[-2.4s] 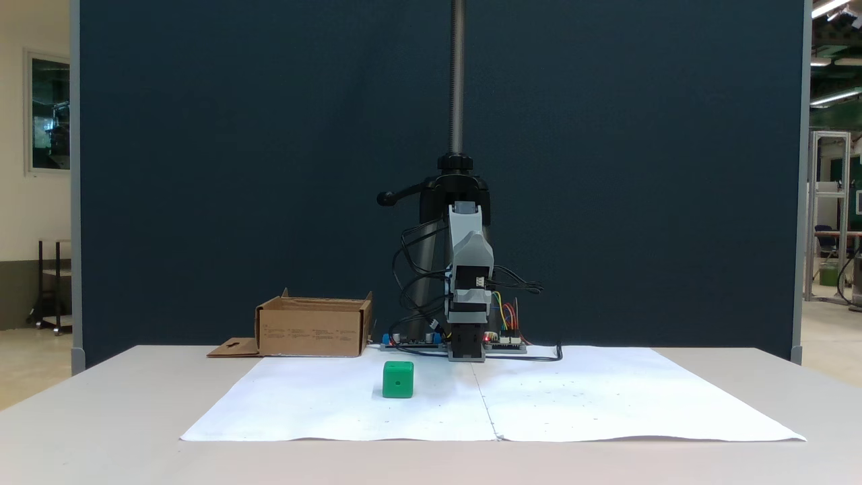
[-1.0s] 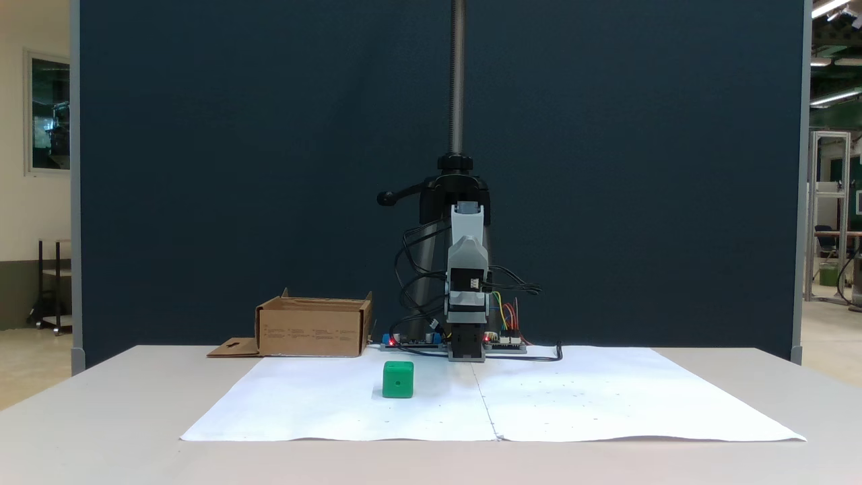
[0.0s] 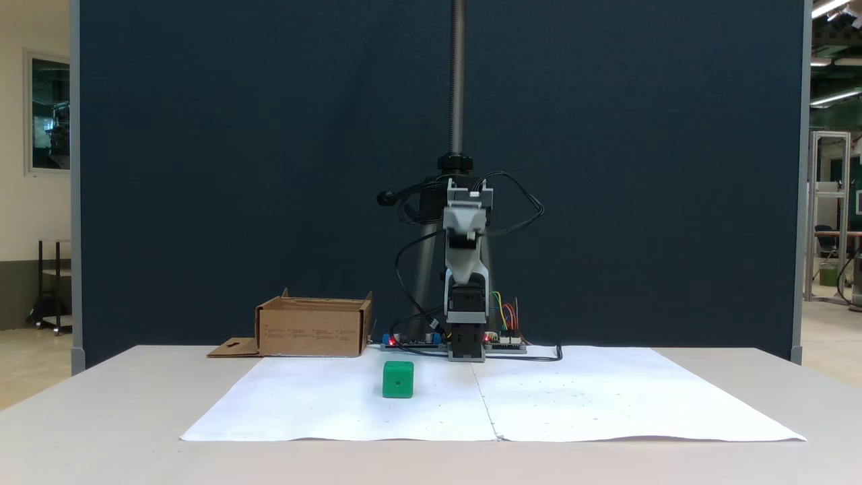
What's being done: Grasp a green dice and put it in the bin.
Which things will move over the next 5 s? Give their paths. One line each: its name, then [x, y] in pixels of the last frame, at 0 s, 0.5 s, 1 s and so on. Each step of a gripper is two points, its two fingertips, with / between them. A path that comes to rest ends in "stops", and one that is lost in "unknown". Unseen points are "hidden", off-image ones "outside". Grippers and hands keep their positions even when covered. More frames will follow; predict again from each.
gripper: [471, 220]/[470, 258] [427, 277]/[432, 293] [357, 294]/[371, 305] [339, 313]/[358, 319] [346, 315]/[357, 321] [348, 322]/[359, 327] [378, 360]/[385, 355] [389, 350]/[392, 348] [387, 344]/[386, 349] [404, 355]/[400, 358] [396, 360]/[403, 363]

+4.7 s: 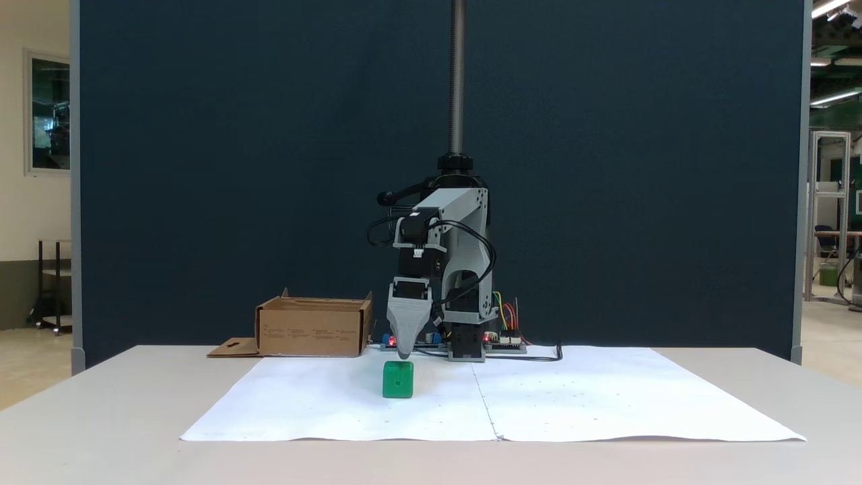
green dice: [397, 380] [397, 380] [397, 380] [397, 380] [397, 380] [396, 380] [396, 380] [395, 380] [394, 380] [378, 356] [340, 305]
gripper: [403, 355]/[402, 359] [400, 375]/[406, 374] [392, 384]/[399, 383] [387, 391]/[394, 388] [388, 399]/[393, 395] [385, 403]/[388, 399] [381, 404]/[384, 402] [385, 405]/[388, 403] [390, 407]/[391, 404] [368, 398]/[371, 398] [318, 304]/[325, 316]

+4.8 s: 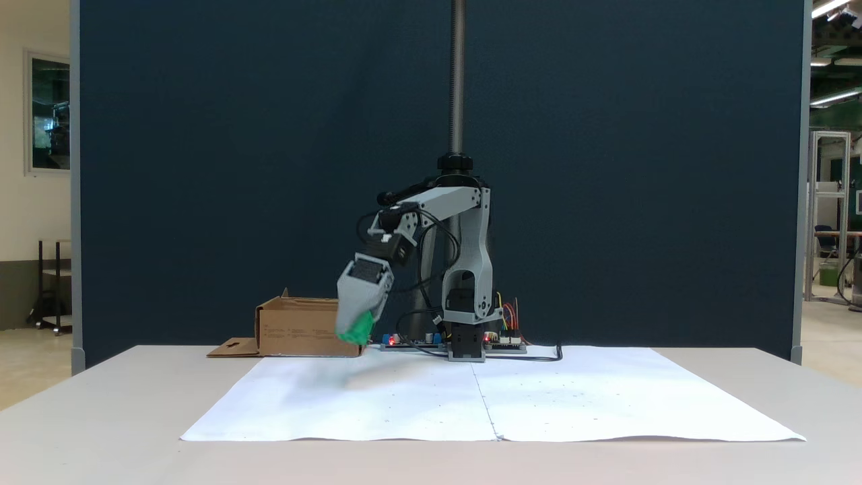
green dice: [354, 325] [320, 276] [292, 247] [300, 282] [310, 299] hidden hidden hidden hidden hidden hidden
gripper: [334, 327]/[339, 336] [293, 288]/[305, 302] [264, 234]/[276, 249] [276, 278]/[290, 287] [286, 301]/[301, 308] [302, 311]/[318, 315] [275, 300]/[306, 311] [242, 168]/[257, 205] [320, 89]/[325, 136] [445, 224]/[453, 269] [477, 309]/[476, 346]

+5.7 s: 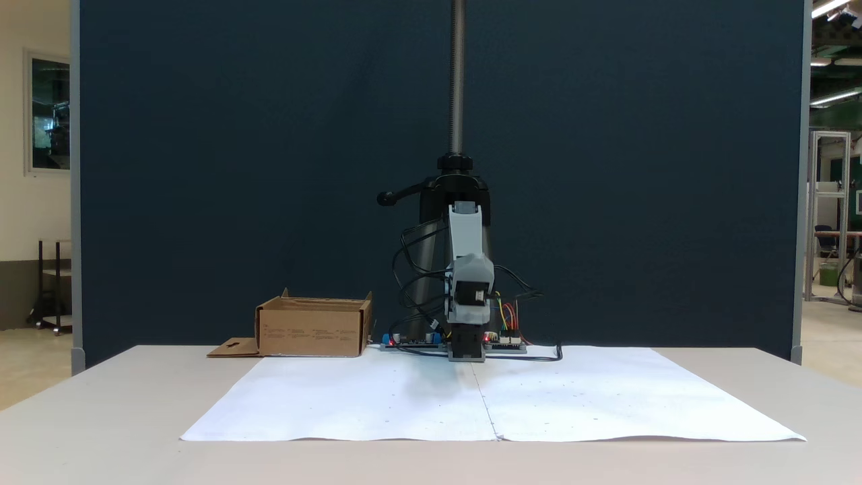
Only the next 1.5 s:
gripper: [482, 250]/[483, 294] [477, 223]/[479, 266] stops

